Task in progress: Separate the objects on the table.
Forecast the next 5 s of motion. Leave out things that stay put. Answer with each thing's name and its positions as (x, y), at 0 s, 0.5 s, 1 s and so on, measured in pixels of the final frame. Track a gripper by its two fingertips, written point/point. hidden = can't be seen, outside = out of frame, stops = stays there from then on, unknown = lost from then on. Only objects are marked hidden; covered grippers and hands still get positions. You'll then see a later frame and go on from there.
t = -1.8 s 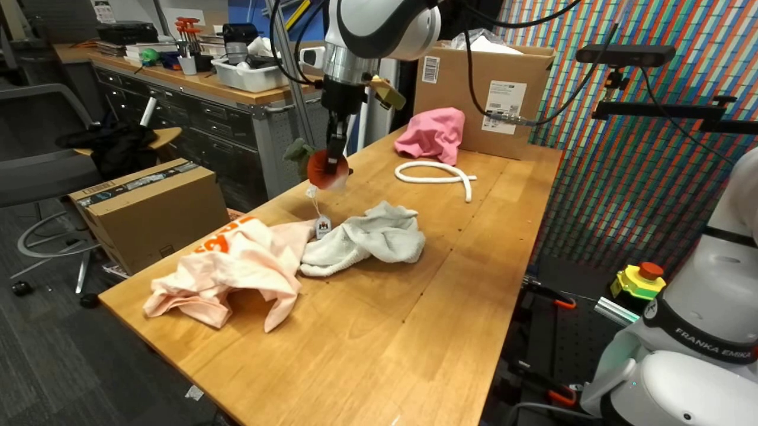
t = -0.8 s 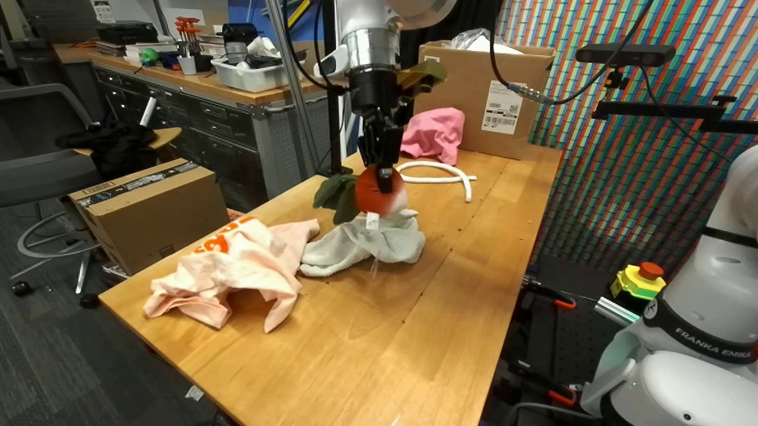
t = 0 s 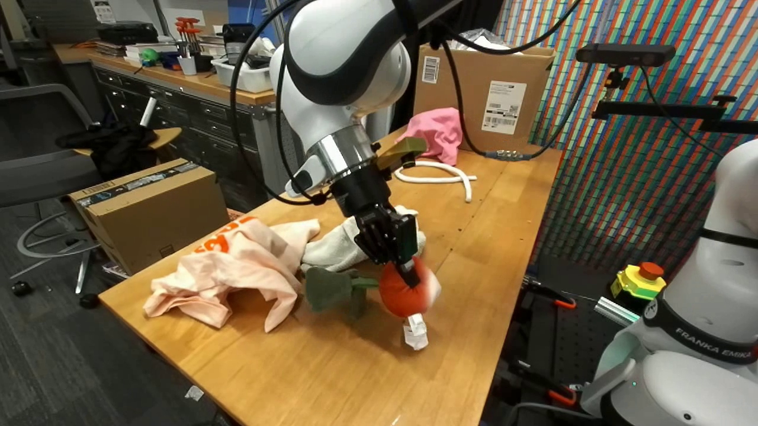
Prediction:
red plush radish with green leaves: (379, 289) (369, 305) (386, 304) (416, 298) (435, 303) (428, 318) stops
gripper: (408, 283)/(414, 283) (401, 302)/(407, 302) (412, 299)/(418, 298) (444, 284)/(450, 281) (462, 290)/(470, 286) (432, 288)/(457, 278) (400, 265)/(424, 263) (371, 226)/(390, 233) (365, 206)/(384, 220) (358, 206)/(376, 227) (356, 212)/(372, 234)

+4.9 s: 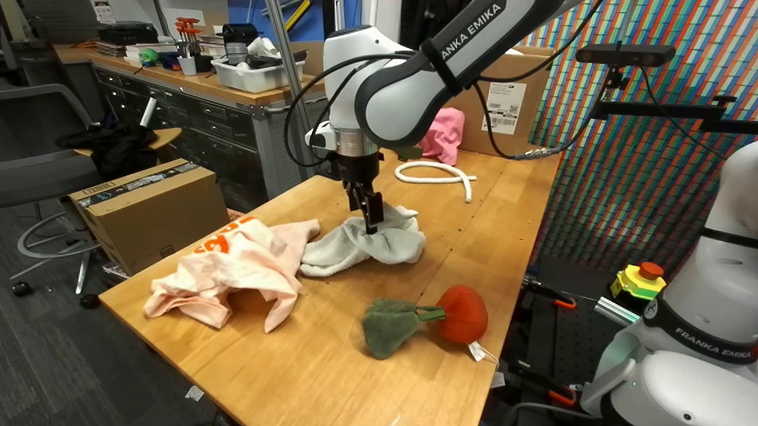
light grey towel: (367, 240) (367, 239) (367, 237) (366, 224) (369, 209) (376, 197) (383, 192) (388, 193) (391, 203) (403, 205) (410, 209)
gripper: (355, 210)/(371, 232) (360, 218)/(374, 238) (368, 222)/(373, 230) (368, 210)/(368, 211) (374, 187)/(374, 189) (383, 173)/(383, 174) (393, 163)/(393, 165) (403, 163)/(403, 164) (407, 169)/(407, 170) (420, 171)/(420, 172) (433, 174)/(432, 175)

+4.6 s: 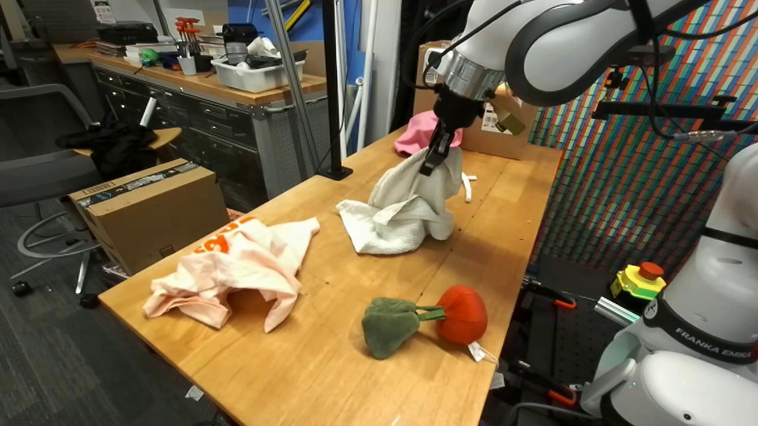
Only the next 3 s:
gripper: (424, 171)/(424, 172) (434, 175)/(434, 176) (437, 197)/(437, 198) (439, 207)/(439, 215) (444, 173)/(446, 187) (449, 117)/(457, 127) (466, 80)/(468, 89)

